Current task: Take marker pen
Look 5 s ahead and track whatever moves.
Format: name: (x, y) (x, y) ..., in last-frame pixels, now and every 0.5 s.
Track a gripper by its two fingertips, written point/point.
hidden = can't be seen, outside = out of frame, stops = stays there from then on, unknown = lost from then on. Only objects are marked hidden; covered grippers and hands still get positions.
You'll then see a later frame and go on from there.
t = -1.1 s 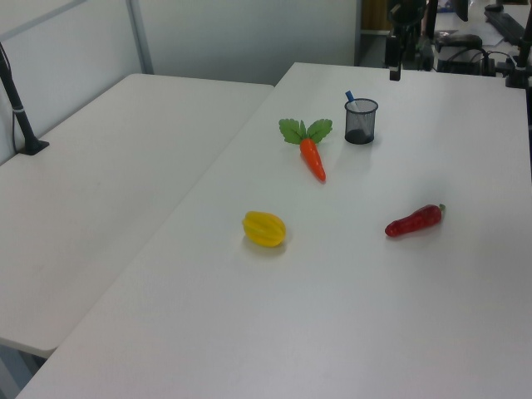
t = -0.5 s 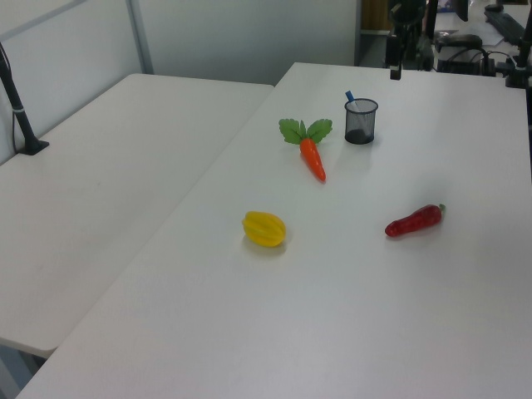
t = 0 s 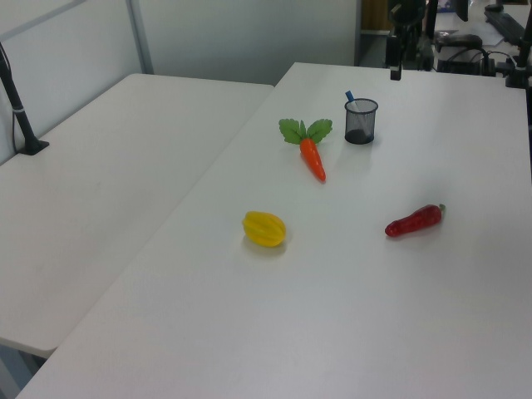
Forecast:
blue and white marker pen: (358, 116) (358, 116) (358, 116) (358, 116) (358, 116) (358, 116) (358, 115) (360, 114) (357, 92) (359, 76) (363, 92)
gripper: (410, 60)/(396, 78) (413, 60)/(398, 78) (404, 64)/(388, 80) (389, 64)/(372, 79) (371, 75)/(354, 90) (356, 88)/(346, 97) (351, 92)/(347, 96) (350, 91)/(346, 94) (349, 67)/(345, 70) (354, 41)/(350, 44) (347, 70)/(343, 72)

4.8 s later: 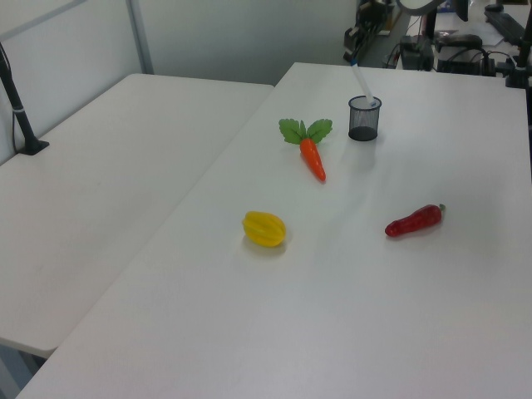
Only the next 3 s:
blue and white marker pen: (362, 81) (365, 117) (377, 152) (381, 182) (378, 198) (375, 205) (374, 208)
gripper: (351, 56)/(347, 58) (348, 96)/(344, 99) (355, 133)/(352, 137) (358, 168)/(355, 173) (358, 173)/(354, 180) (358, 142)/(347, 163) (387, 94)/(375, 114)

